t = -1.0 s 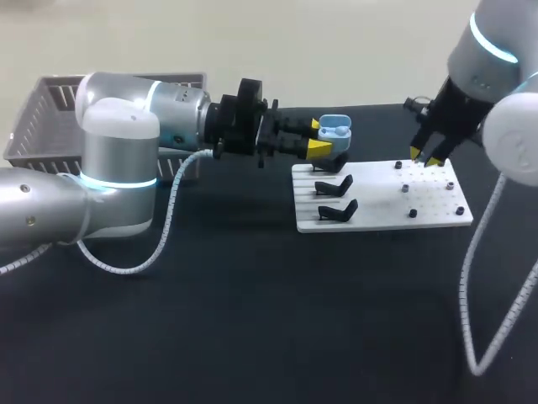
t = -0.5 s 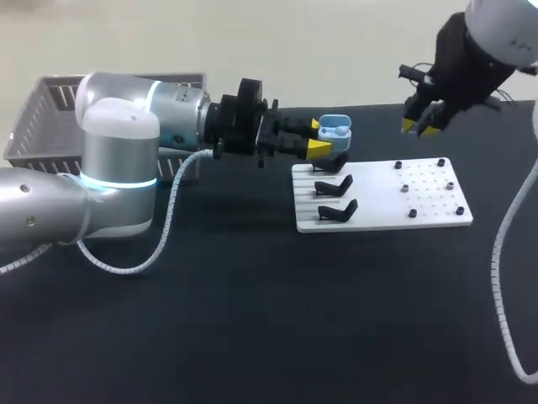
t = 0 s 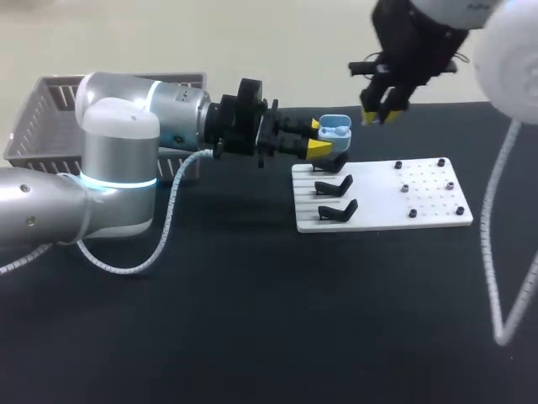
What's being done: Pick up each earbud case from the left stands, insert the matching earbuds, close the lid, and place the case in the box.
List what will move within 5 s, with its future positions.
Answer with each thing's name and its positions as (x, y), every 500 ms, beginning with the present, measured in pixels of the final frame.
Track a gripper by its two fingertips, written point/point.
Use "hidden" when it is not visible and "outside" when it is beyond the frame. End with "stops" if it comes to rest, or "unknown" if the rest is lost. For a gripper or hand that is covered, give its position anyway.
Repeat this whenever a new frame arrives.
light blue earbud: (370, 122) (343, 125) (335, 125) (332, 125) (330, 125) (330, 127) stops
robot's right gripper: (368, 120)/(379, 120) (337, 122)/(348, 120) (329, 123)/(339, 121) (327, 126)/(337, 123) (326, 126)/(336, 123) (327, 125)/(337, 122) (327, 128)/(337, 125) (315, 118)/(349, 111) (341, 84)/(393, 96) (345, 104)/(396, 114) (348, 114)/(401, 122)

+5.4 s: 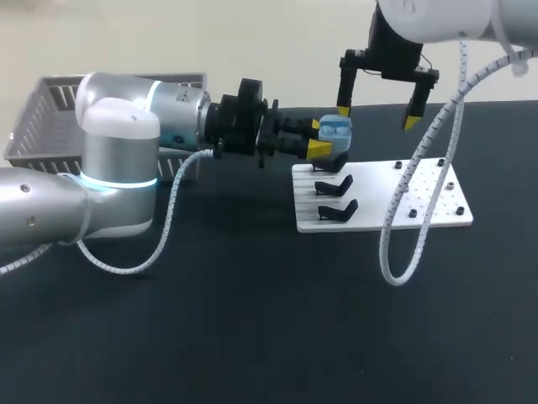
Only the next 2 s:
light blue earbud case: (335, 135) (335, 138) (330, 132) (296, 115) (256, 104)
robot's left gripper: (332, 135)/(330, 148) (332, 135)/(330, 148) (332, 135)/(330, 148) (300, 109)/(300, 121) (205, 105)/(211, 117)
robot's right gripper: (349, 121)/(403, 129) (348, 110)/(403, 119) (384, 101)/(437, 109) (392, 122)/(444, 128) (394, 123)/(446, 129)

